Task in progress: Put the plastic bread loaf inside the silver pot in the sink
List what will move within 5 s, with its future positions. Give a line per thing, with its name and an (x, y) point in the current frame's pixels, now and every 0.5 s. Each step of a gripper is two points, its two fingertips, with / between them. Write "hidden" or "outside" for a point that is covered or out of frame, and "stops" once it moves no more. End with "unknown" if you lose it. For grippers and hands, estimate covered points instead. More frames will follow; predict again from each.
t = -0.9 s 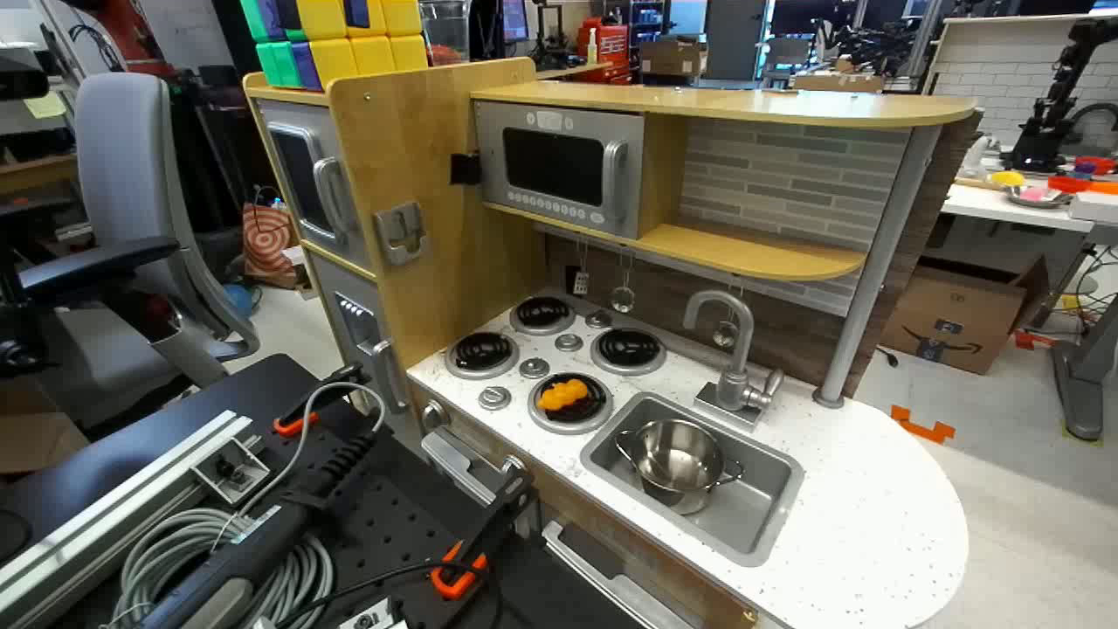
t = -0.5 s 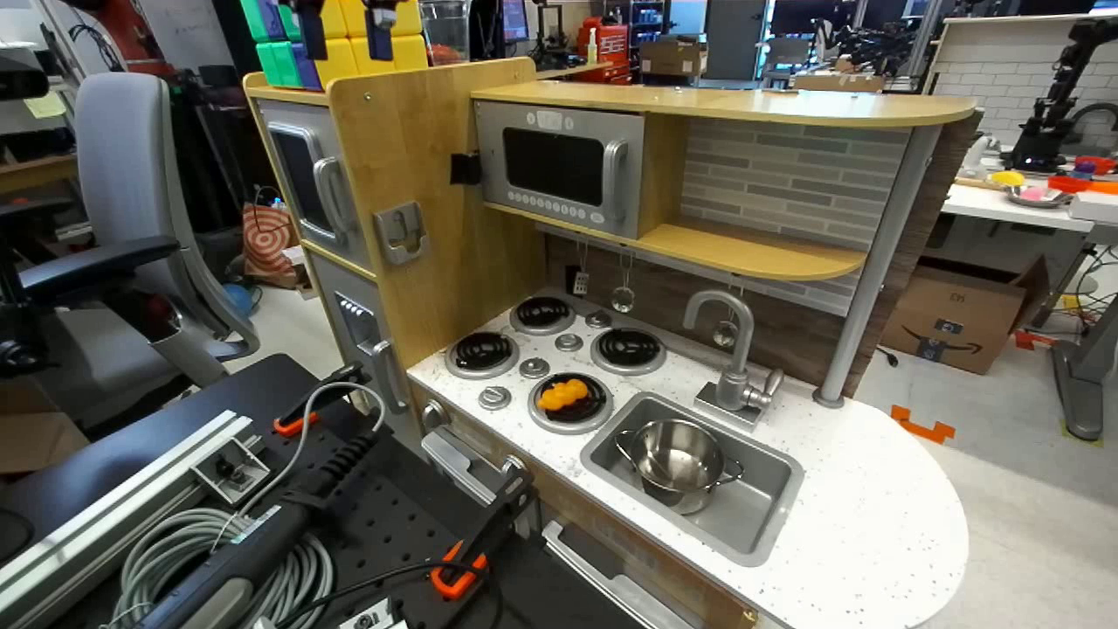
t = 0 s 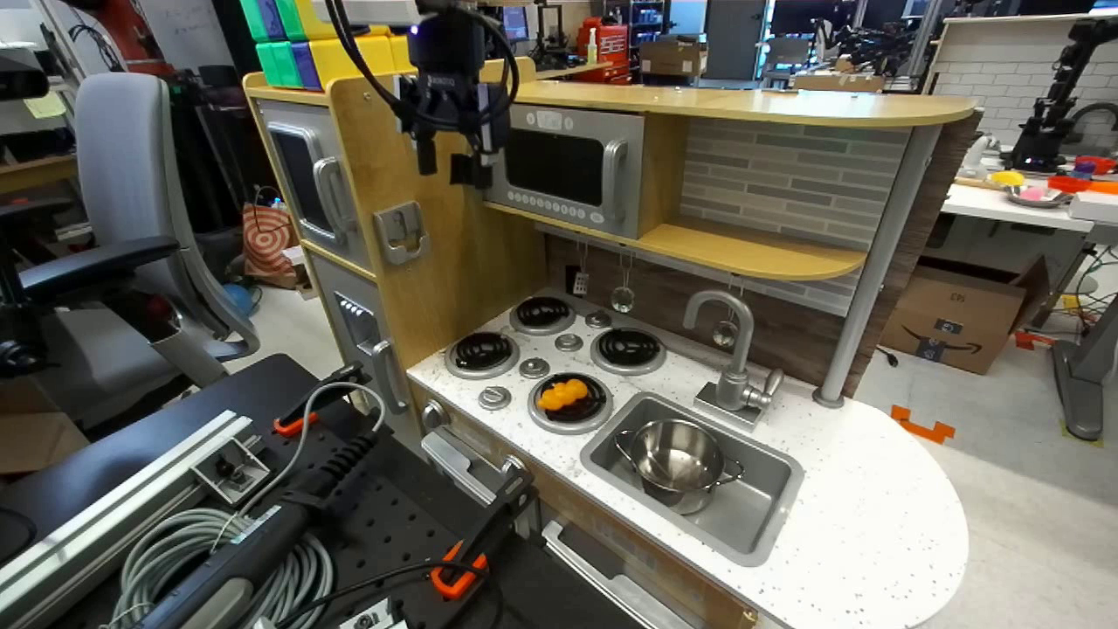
orange plastic bread loaf: (562, 395) (562, 395) (562, 395) (562, 395) (562, 395) (562, 394) (562, 393) (561, 392) (562, 386) (638, 363) (690, 430)
gripper: (487, 189)/(435, 176) (499, 211)/(450, 197) (526, 220)/(485, 204) (561, 302)/(530, 279) (566, 362)/(539, 333) (572, 388)/(545, 358) (578, 396)/(550, 366) (575, 398)/(558, 380) (577, 391)/(563, 377) (658, 368)/(644, 350) (706, 434)/(697, 414)

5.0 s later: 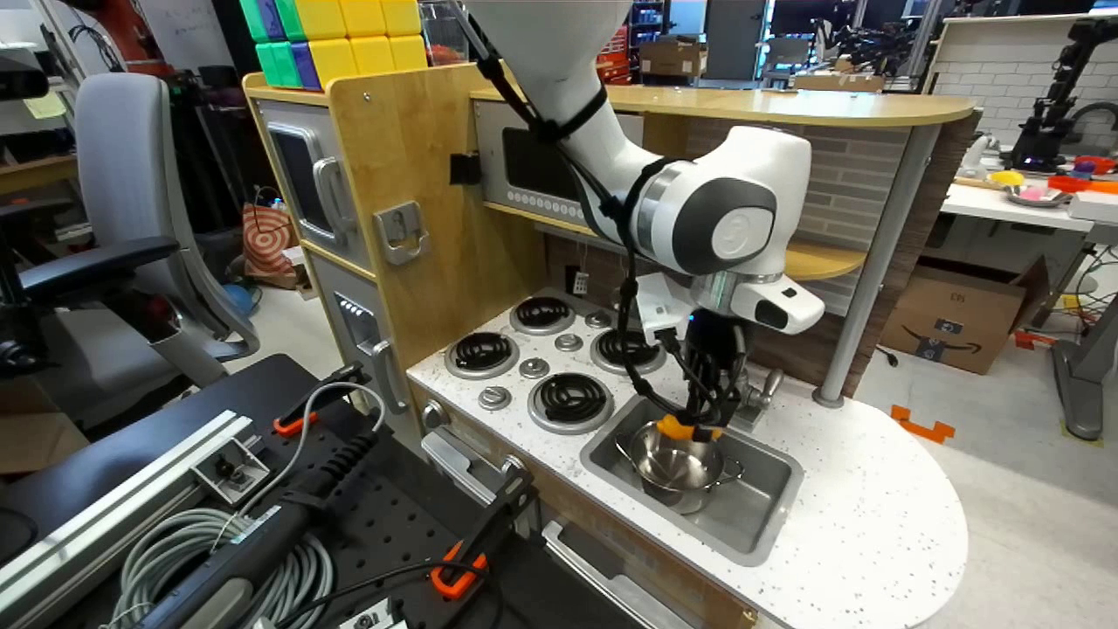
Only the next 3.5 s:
orange plastic bread loaf: (690, 430) (689, 430) (684, 447) (683, 465) stops
gripper: (706, 434)/(697, 414) (694, 441)/(692, 422) (689, 461)/(691, 444) (697, 470)/(701, 453) (709, 466)/(715, 432) (692, 438)/(679, 405) (636, 421)/(606, 389) unknown

